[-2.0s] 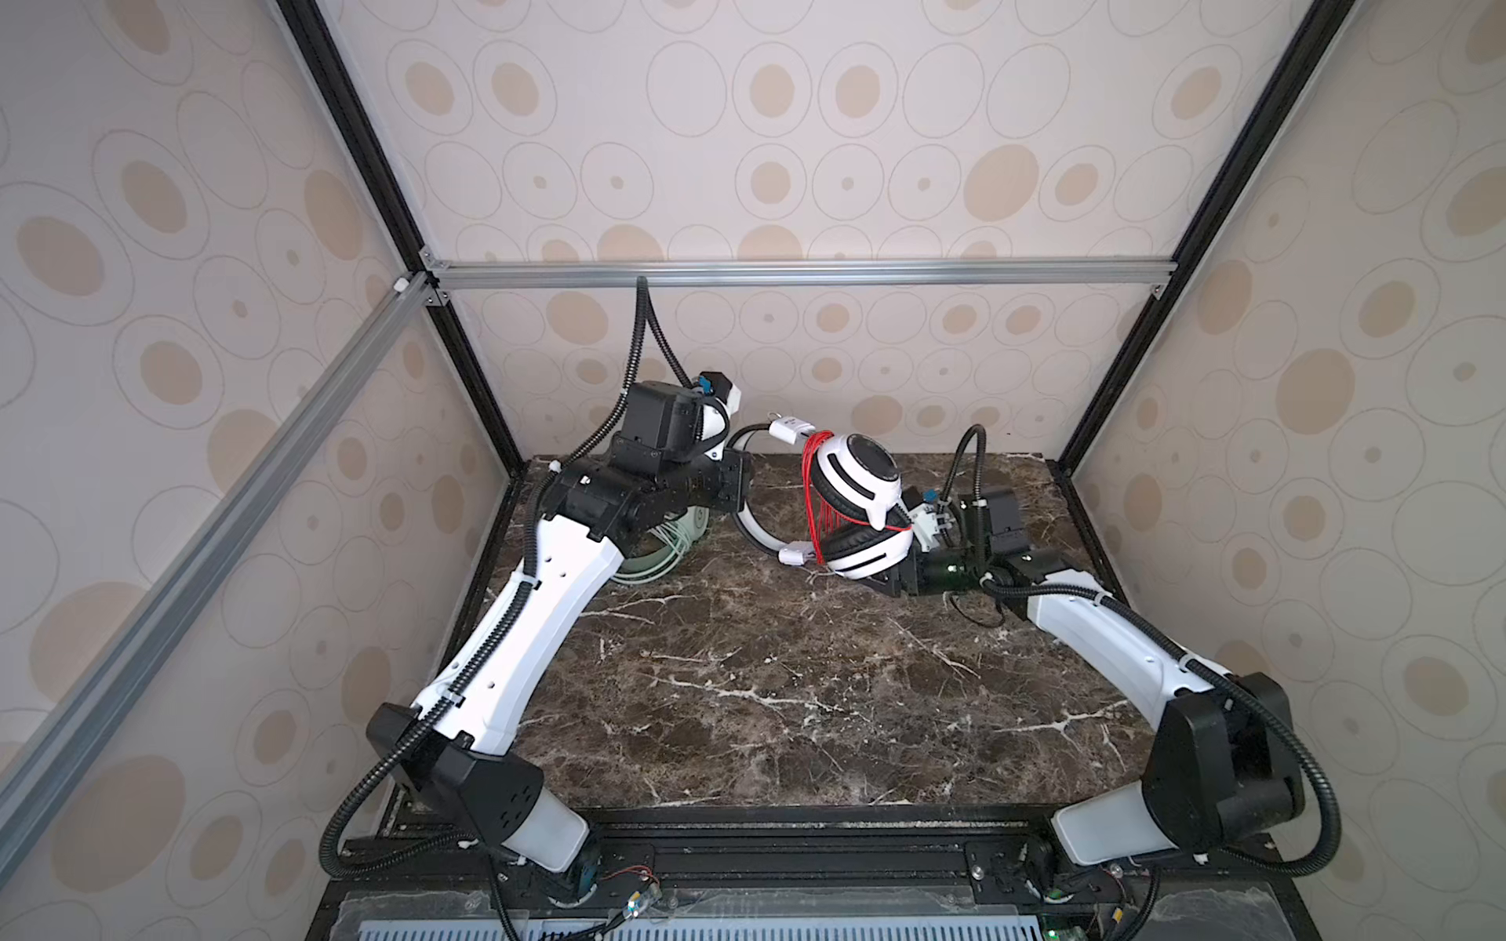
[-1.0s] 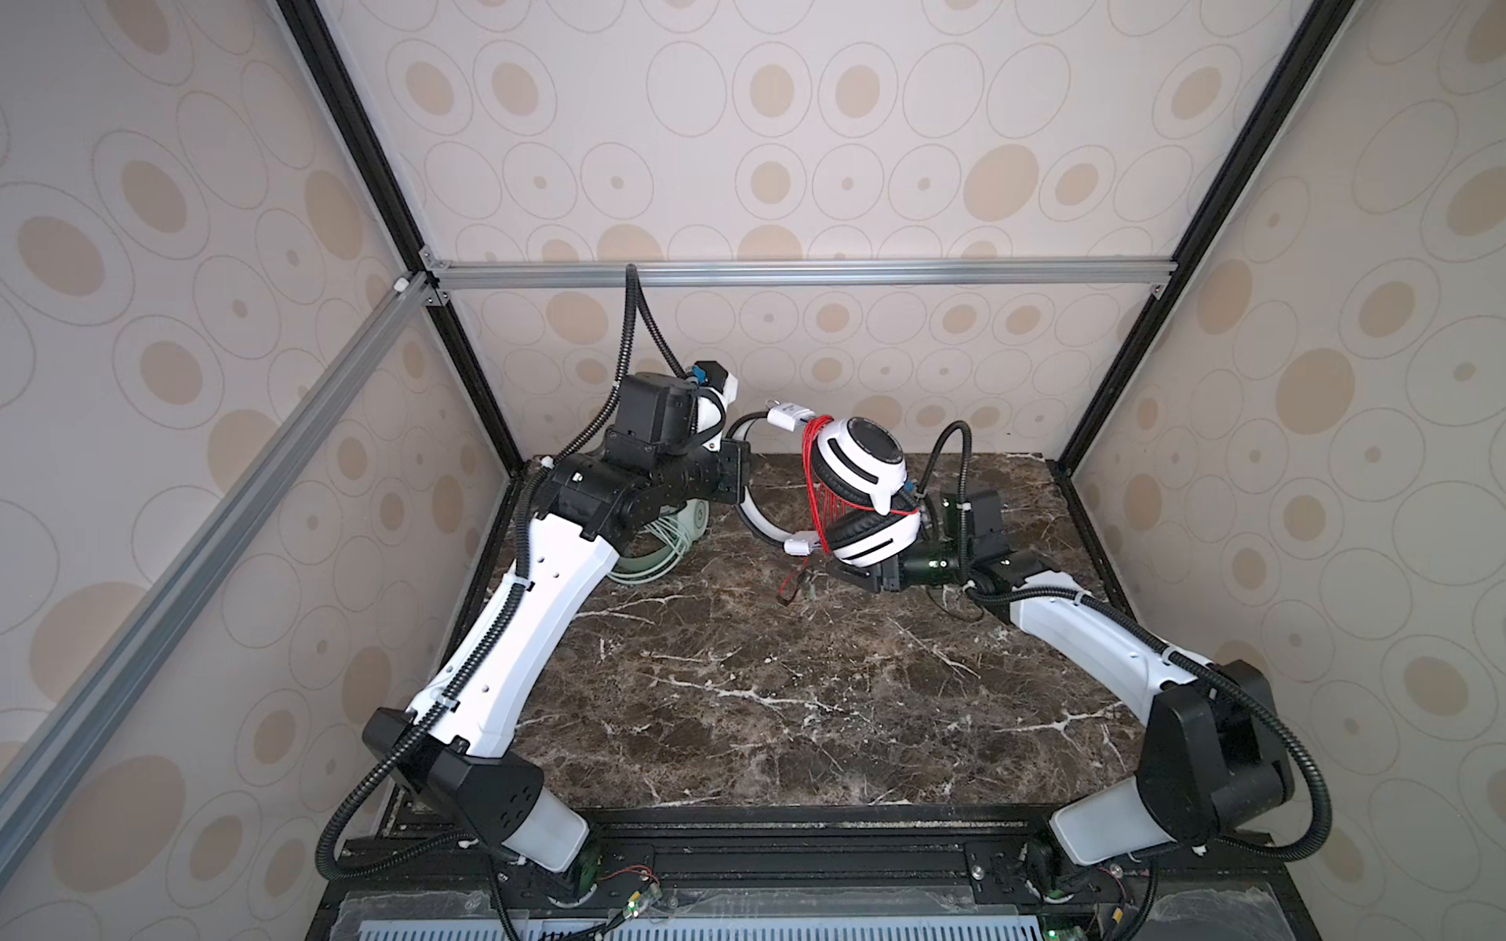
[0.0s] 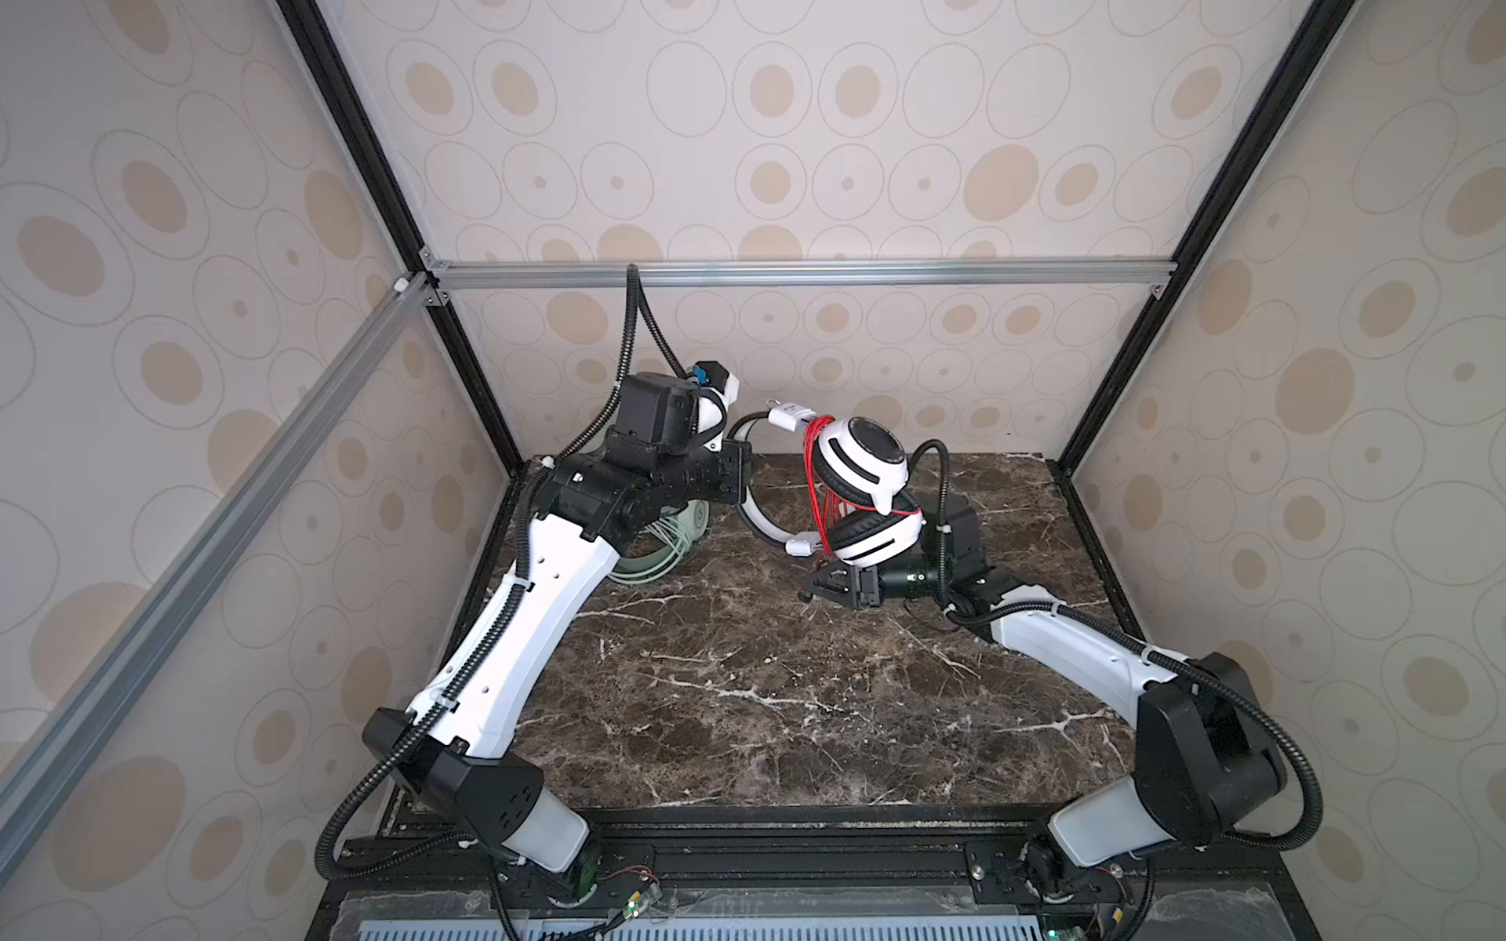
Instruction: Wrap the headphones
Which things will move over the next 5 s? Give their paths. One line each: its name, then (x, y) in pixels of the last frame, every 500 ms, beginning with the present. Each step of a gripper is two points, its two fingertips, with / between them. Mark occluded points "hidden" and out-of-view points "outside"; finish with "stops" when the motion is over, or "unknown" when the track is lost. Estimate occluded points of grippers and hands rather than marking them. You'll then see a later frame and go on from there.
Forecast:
white and black headphones with red cable: (842, 489) (839, 454) (836, 428) (837, 419) (838, 418) (838, 417) (838, 416) (838, 416) (838, 416) (838, 416) (822, 399)
robot's left gripper: (757, 463)/(758, 463) (750, 443)/(752, 443) (742, 407)/(744, 406) stops
robot's right gripper: (803, 584)/(811, 579) (789, 615)/(789, 615) (811, 711)/(823, 690) (851, 623)/(878, 610) (804, 618)/(831, 597) (776, 589)/(784, 576) (799, 587)/(819, 575) (786, 567)/(793, 563) (785, 548)/(802, 539) (795, 558)/(814, 551) (790, 561)/(792, 561)

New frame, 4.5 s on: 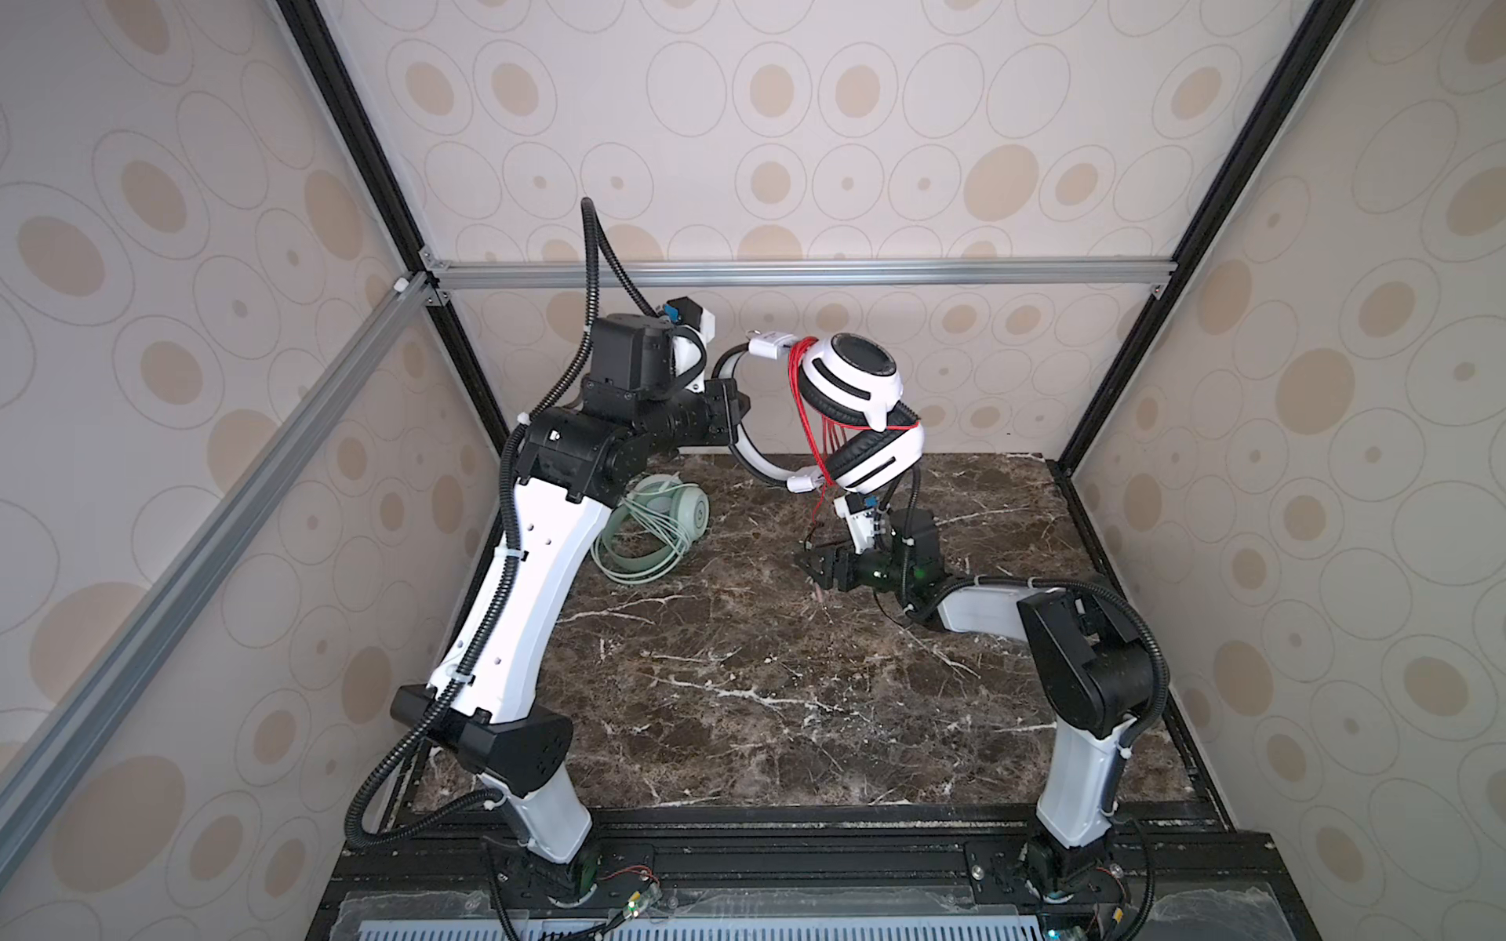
white and black headphones with red cable: (838, 416) (822, 399) (807, 382) (771, 372) (747, 426) (780, 515) (831, 598) (842, 598) (850, 590) (873, 600) (871, 590)
robot's left gripper: (744, 403)/(746, 403) (745, 403)/(747, 403) (740, 396)/(742, 396) (660, 373)/(662, 373) (632, 415)/(634, 414) (696, 509)/(698, 509) (745, 551)/(747, 551) (762, 549)/(764, 550) (766, 555)/(768, 556) (786, 566)/(788, 567) (786, 542)/(787, 543)
robot's right gripper: (795, 558)/(814, 551) (790, 561)/(792, 561) (803, 578)/(803, 578) (829, 627)/(829, 627) (859, 624)/(859, 623) (885, 520)/(885, 520) (879, 488)/(879, 488) (886, 498)/(887, 498) (881, 496)/(881, 496) (873, 478)/(874, 478) (869, 545)/(869, 545)

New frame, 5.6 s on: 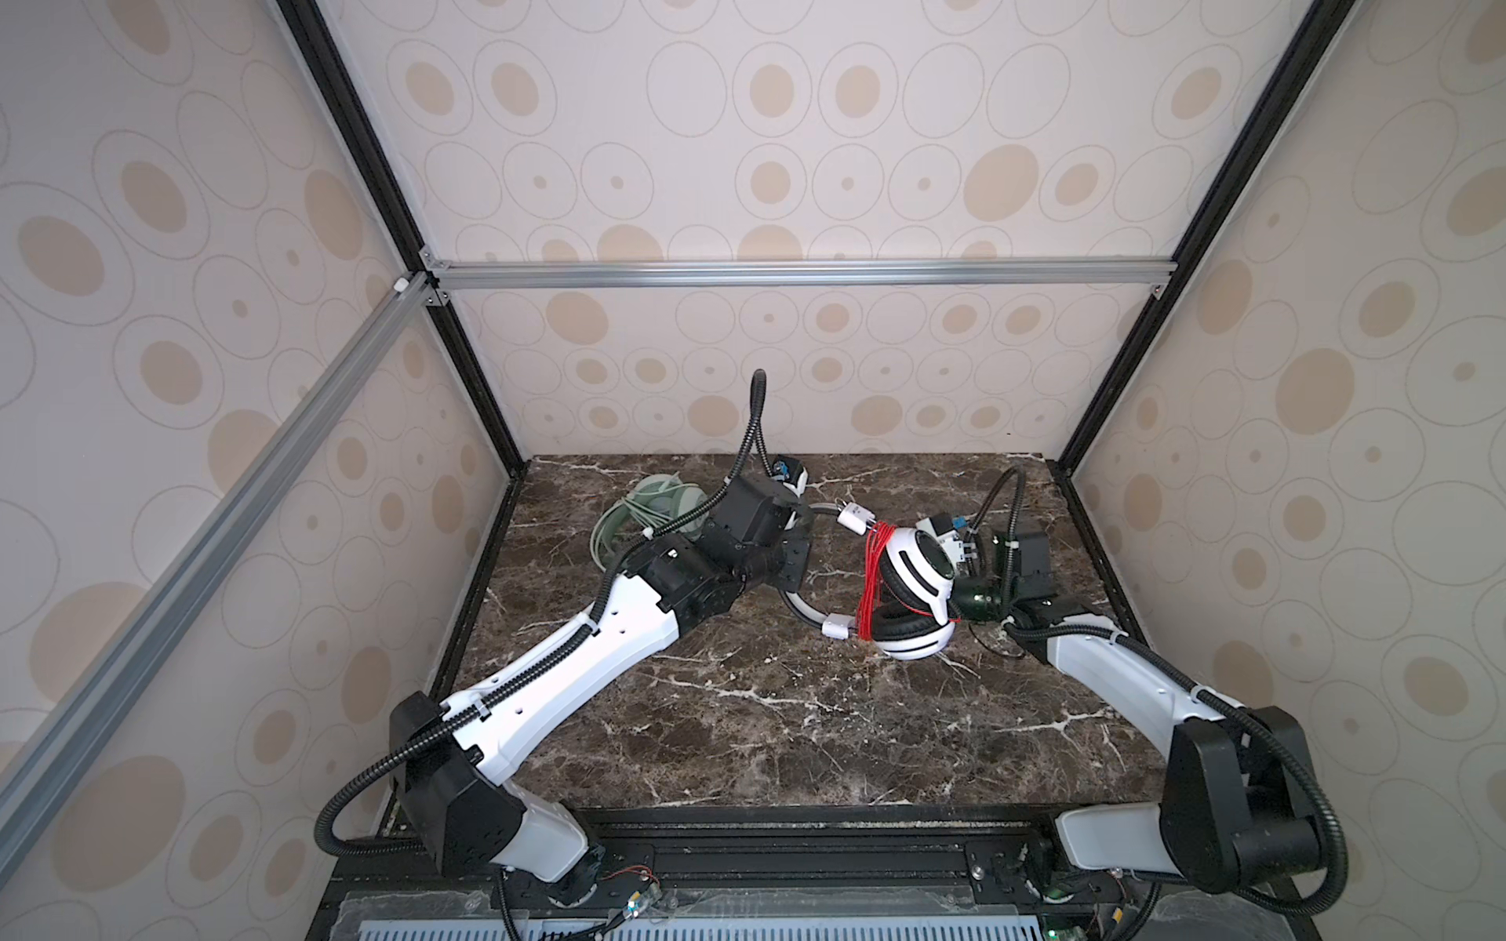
white and black headphones with red cable: (885, 586) (872, 630) (874, 685) (870, 700) (859, 679) (848, 659) (840, 648) (836, 647) (832, 645) (838, 632) (838, 614)
robot's left gripper: (797, 542)/(799, 543) (779, 593)/(781, 594) (786, 646)/(788, 646) (792, 663)/(794, 663) (781, 645)/(783, 645) (766, 632)/(768, 632) (758, 637)/(759, 637) (749, 653)/(750, 653) (758, 642)/(759, 642) (762, 634)/(763, 633) (765, 608)/(767, 608)
robot's right gripper: (875, 591)/(883, 593) (917, 604)/(943, 609) (891, 603)/(909, 606) (855, 597)/(857, 603) (845, 633)/(845, 639) (826, 655)/(828, 662) (842, 667)/(845, 672) (897, 636)/(912, 637) (901, 654)/(921, 656) (903, 656)/(922, 657) (898, 663)/(907, 660)

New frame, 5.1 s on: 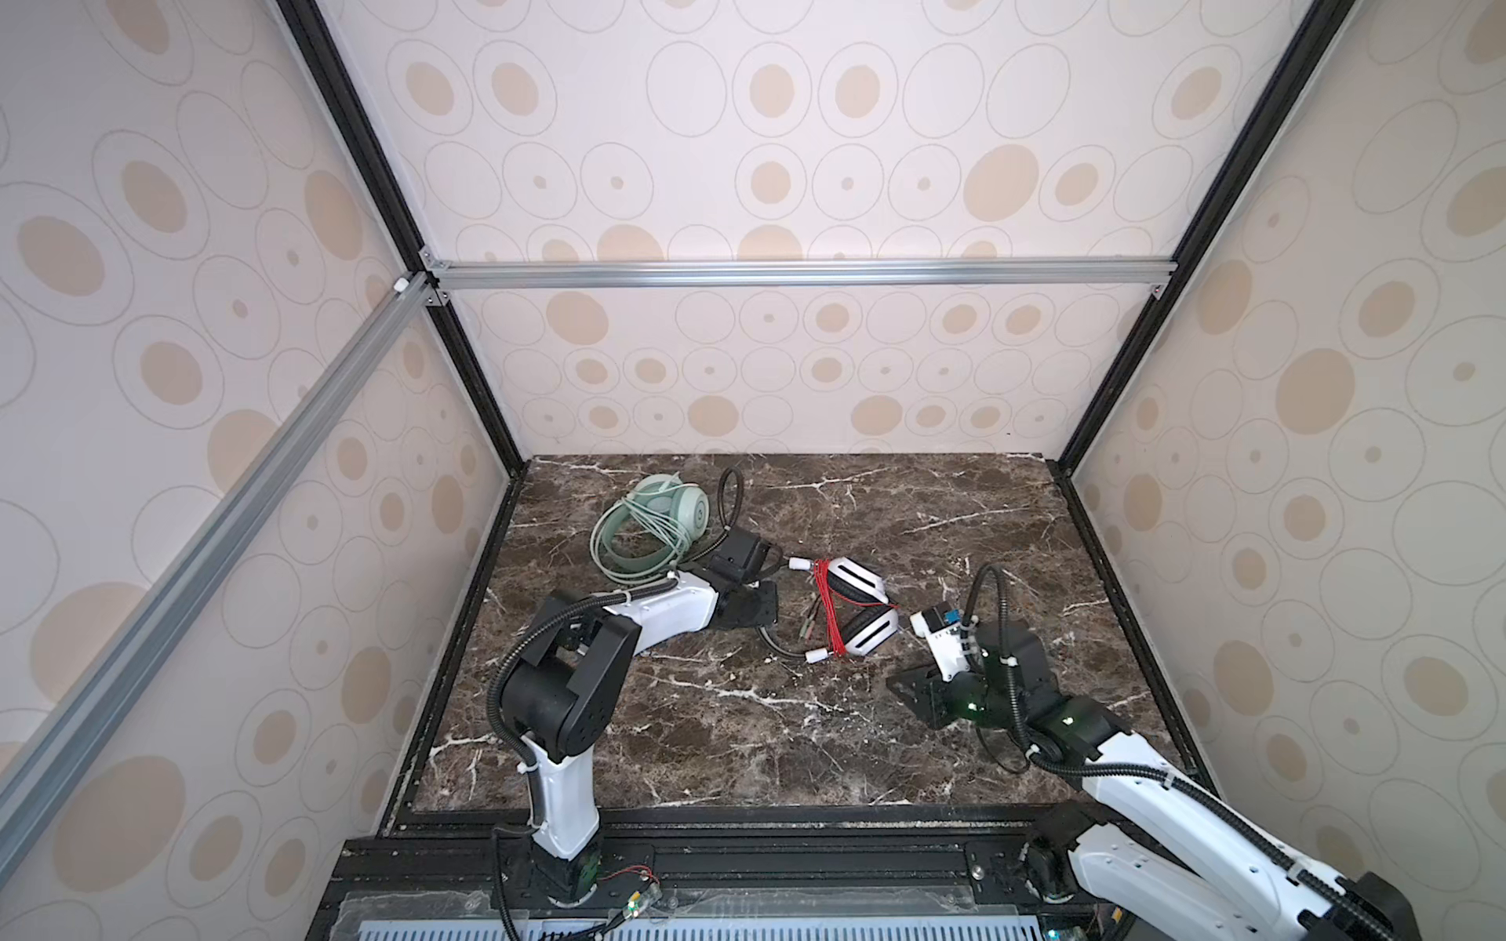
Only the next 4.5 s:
white and black headphones with red cable: (838, 609) (842, 591) (853, 566) (858, 550) (848, 545) (810, 562) (799, 571) stops
robot's left gripper: (764, 609)/(766, 609) (762, 595)/(763, 595) (771, 551)/(772, 551) (778, 548)/(779, 548) (766, 537)/(767, 537) (741, 596)/(742, 595) (713, 613)/(750, 595) (673, 522)/(729, 505) (575, 618)/(637, 609) (551, 628)/(612, 616)
robot's right gripper: (888, 680)/(898, 676) (920, 627)/(937, 629) (865, 624)/(883, 625) (830, 569)/(841, 564) (814, 579)/(815, 579) (828, 633)/(829, 634) (849, 628)/(882, 635) (949, 615)/(1008, 610) (955, 588)/(1013, 589) (957, 587)/(1015, 589)

